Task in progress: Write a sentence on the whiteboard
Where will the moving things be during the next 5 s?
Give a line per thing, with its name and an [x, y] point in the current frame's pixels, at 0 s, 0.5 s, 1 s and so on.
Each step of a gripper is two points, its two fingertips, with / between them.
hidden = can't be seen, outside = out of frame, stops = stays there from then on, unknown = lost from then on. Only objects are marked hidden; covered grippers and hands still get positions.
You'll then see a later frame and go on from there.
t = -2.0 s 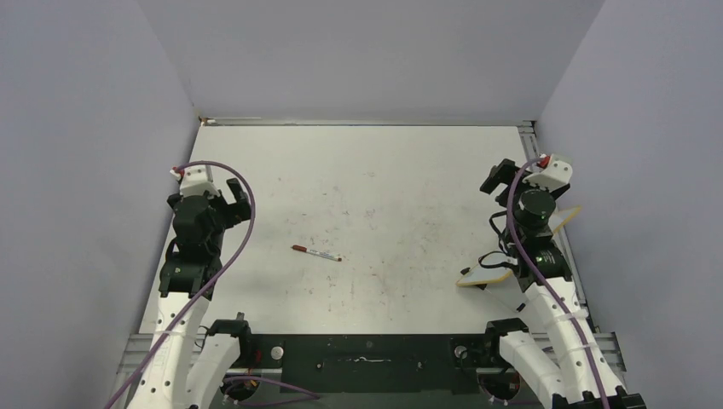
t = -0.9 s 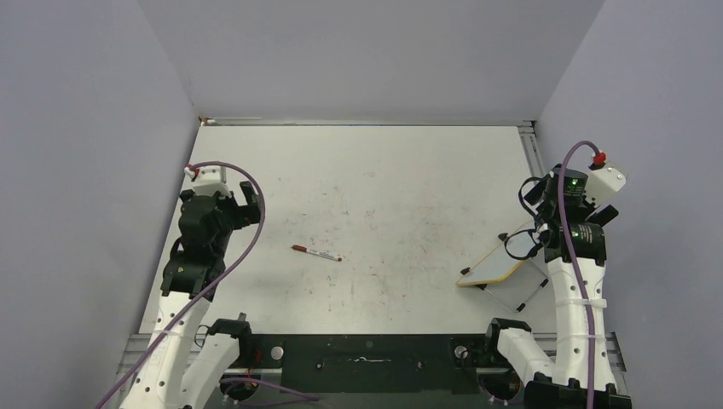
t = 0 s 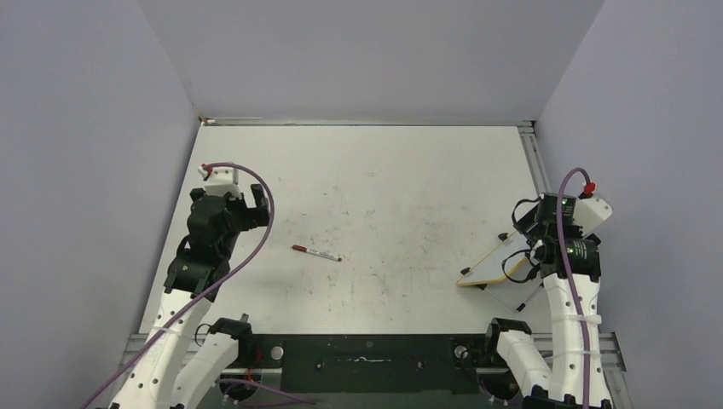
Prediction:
yellow-framed whiteboard: [513, 251] [512, 251] [510, 249] [504, 246] [482, 237] [450, 227] [401, 222] [370, 221] [361, 227] stops
robot's left gripper: [227, 200]/[266, 198] [229, 200]/[267, 198] [230, 200]/[268, 199] [230, 200]/[268, 199] [230, 200]/[268, 199] [230, 200]/[268, 199] [232, 201]/[270, 200] [242, 201]/[279, 202] [262, 204]/[296, 210] [276, 209]/[307, 216] [299, 223]/[322, 226]
robot's right gripper: [531, 228]/[557, 253] [530, 244]/[543, 258] [522, 254]/[529, 261] [512, 247]/[515, 250] [491, 241]/[494, 243] [463, 231]/[466, 231] [404, 218]/[407, 218] [371, 220]/[374, 219] [360, 229]/[383, 214] [395, 223]/[421, 212] [398, 249]/[419, 240]

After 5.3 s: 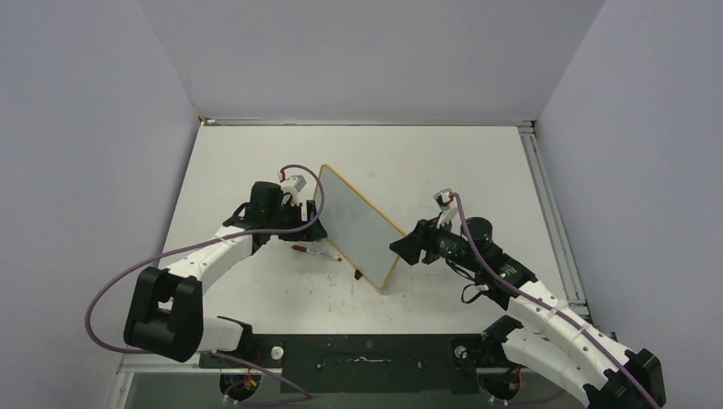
yellow-framed whiteboard: [358, 227] [357, 225] [353, 223] [343, 220] [341, 219] [341, 219] [342, 219] [344, 220] [354, 222] [359, 220] [363, 219]
robot's left gripper: [307, 232]/[326, 233] [313, 232]/[329, 232] [298, 221]/[316, 220] [292, 241]/[310, 236] [296, 236]/[313, 233] [300, 239]/[313, 237] [303, 237]/[316, 237] [309, 240]/[321, 240] [320, 245]/[327, 246] [325, 245]/[330, 246] [332, 249]/[337, 249]
robot's right gripper: [391, 245]/[405, 239] [393, 242]/[395, 241] [390, 234]/[392, 233] [383, 227]/[385, 225] [383, 229]/[395, 215] [387, 224]/[406, 205] [389, 222]/[409, 202] [391, 220]/[410, 202] [395, 216]/[416, 197] [398, 213]/[421, 194] [405, 207]/[432, 191]

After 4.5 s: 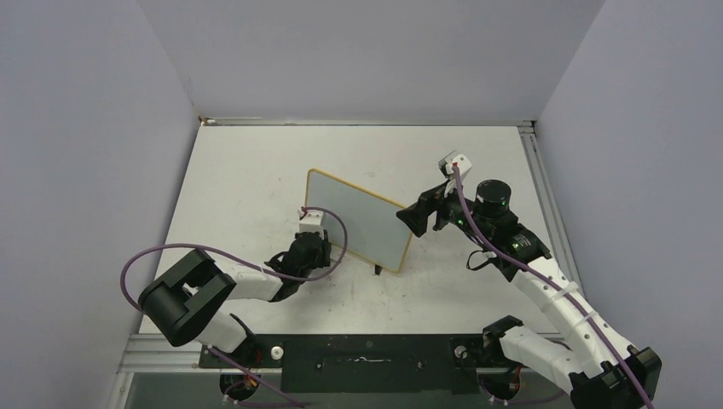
white marker pen: [317, 253] [317, 253] [317, 253] [317, 253] [317, 253] [317, 253] [317, 253] [319, 256] [322, 263] [339, 264] [364, 277]
red marker cap: hidden [298, 247] [298, 247] hidden [298, 247] [298, 247] [298, 247] [300, 249] [305, 254] [321, 253] [343, 267]
robot's left gripper: [325, 245]/[330, 246] [332, 249]/[337, 249] [334, 248]/[339, 248] [335, 247]/[350, 246] [291, 223]/[322, 220] [239, 216]/[273, 212] [231, 215]/[267, 212] [226, 213]/[262, 209] [223, 214]/[260, 209] [244, 215]/[280, 219] [311, 246]/[330, 277]
robot's right gripper: [398, 212]/[421, 194] [406, 206]/[433, 190] [412, 202]/[441, 187] [401, 218]/[428, 199] [372, 242]/[393, 222] [324, 274]/[338, 260] [314, 261]/[325, 250] [319, 263]/[328, 253] [321, 262]/[324, 260] [339, 270]/[342, 267] [372, 287]/[374, 285]

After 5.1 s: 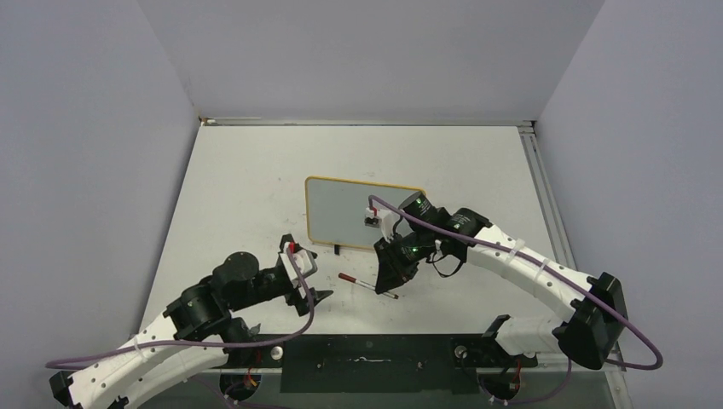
white marker pen: [368, 286] [373, 305] [368, 306] [361, 272] [362, 276] [364, 286] [364, 285] [365, 286] [365, 287] [373, 276] [398, 259]
red marker cap: [347, 277] [350, 299] hidden hidden hidden hidden hidden hidden hidden hidden hidden
robot's left gripper: [318, 255]/[333, 289] [340, 281]/[344, 318] [352, 307]/[352, 312] [349, 274]/[350, 278] [356, 287]/[357, 291] [358, 292]/[358, 296] [356, 289]/[357, 293] [357, 292]/[357, 296] [356, 295]/[356, 299] [361, 283]/[361, 288] [352, 274]/[353, 278]
robot's right gripper: [377, 291]/[379, 289] [380, 307]/[381, 305] [373, 308]/[374, 305] [373, 290]/[386, 278] [361, 288]/[373, 277] [356, 295]/[364, 285] [360, 289]/[367, 279] [360, 290]/[365, 283] [360, 290]/[361, 289] [368, 277]/[370, 275] [397, 256]/[399, 253]

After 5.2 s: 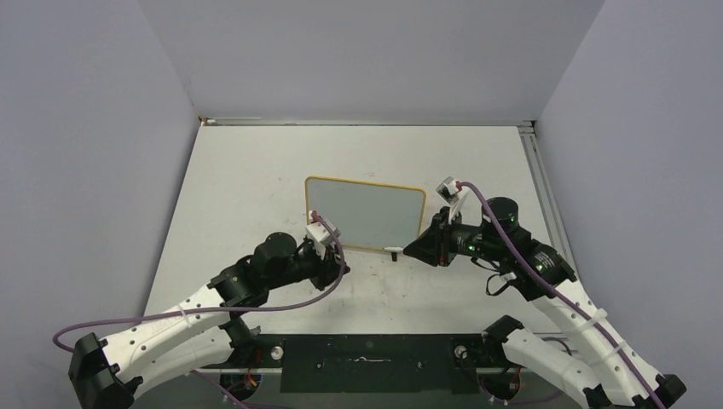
yellow-framed whiteboard: [365, 215] [365, 215] [365, 215] [365, 215] [365, 215] [382, 218] stops
white marker pen: [411, 251] [415, 236] [418, 233] [418, 228] [419, 225] [420, 224] [421, 223] [408, 227] [377, 243] [366, 236] [356, 240]
robot's left gripper: [347, 264]/[349, 267] [316, 279]/[320, 280] [306, 277]/[327, 278] [322, 262]/[343, 265] [335, 250]/[354, 254] [358, 257]/[376, 265] [360, 267]/[379, 277] [319, 233]/[340, 240] [321, 214]/[331, 220] [330, 211]/[334, 214] [331, 209]/[333, 211]
robot's right gripper: [405, 249]/[407, 246] [412, 234]/[415, 232] [414, 231]/[417, 229] [414, 226]/[417, 224] [414, 224]/[418, 222] [415, 223]/[418, 222] [417, 221]/[420, 220] [405, 225]/[408, 223] [371, 240]/[375, 237] [360, 232]/[365, 229] [347, 234]/[351, 231]

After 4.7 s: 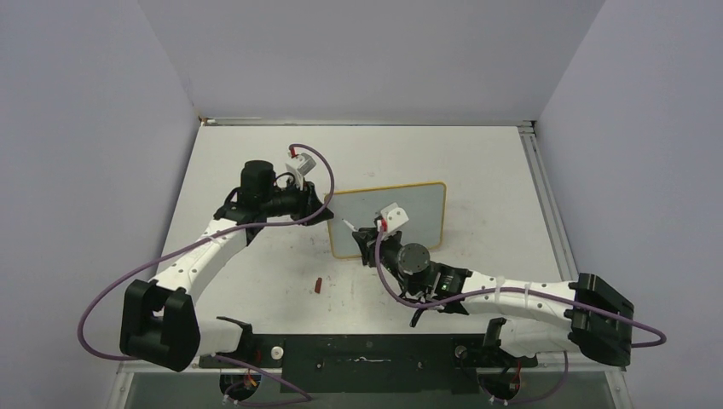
robot's left gripper: [330, 210]/[333, 213] [332, 210]/[336, 212] [331, 210]/[338, 214] [322, 200]/[333, 207] [336, 193]/[341, 198] [337, 211]/[340, 214] [340, 212]/[341, 213] [340, 223]/[341, 224] stops

